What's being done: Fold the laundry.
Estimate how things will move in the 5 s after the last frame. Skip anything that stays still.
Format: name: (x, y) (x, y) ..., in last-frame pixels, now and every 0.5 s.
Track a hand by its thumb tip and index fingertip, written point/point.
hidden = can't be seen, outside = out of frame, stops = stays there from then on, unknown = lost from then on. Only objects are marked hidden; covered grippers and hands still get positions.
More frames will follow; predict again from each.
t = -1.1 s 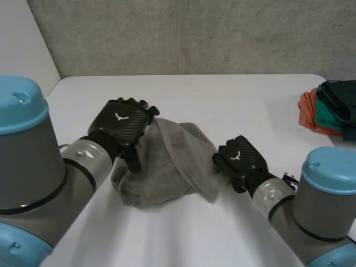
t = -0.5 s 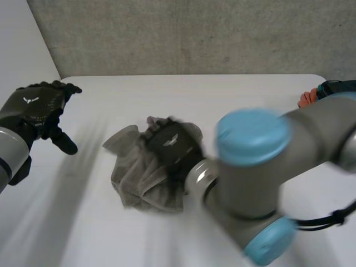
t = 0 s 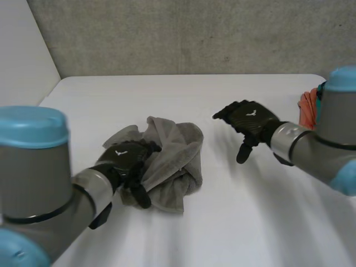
gray towel: (157, 164) (160, 161) (184, 33) (176, 71) (169, 108) (159, 129) (145, 131) (175, 121) (165, 26) (172, 89) (178, 152)
left robot hand: (146, 205)/(160, 149) (141, 160)/(144, 144) outside outside outside (100, 89)/(107, 74) (74, 92)/(72, 81) (80, 97)/(82, 87) (49, 49)/(53, 36) (51, 120)/(62, 104) (54, 192)/(71, 173)
right robot hand: (240, 161)/(214, 117) (201, 131)/(195, 122) outside outside outside (212, 152)/(227, 115) (267, 115)/(266, 102) (290, 99)/(282, 86) (295, 34)/(293, 22) (297, 102)/(288, 89) (299, 171)/(283, 156)

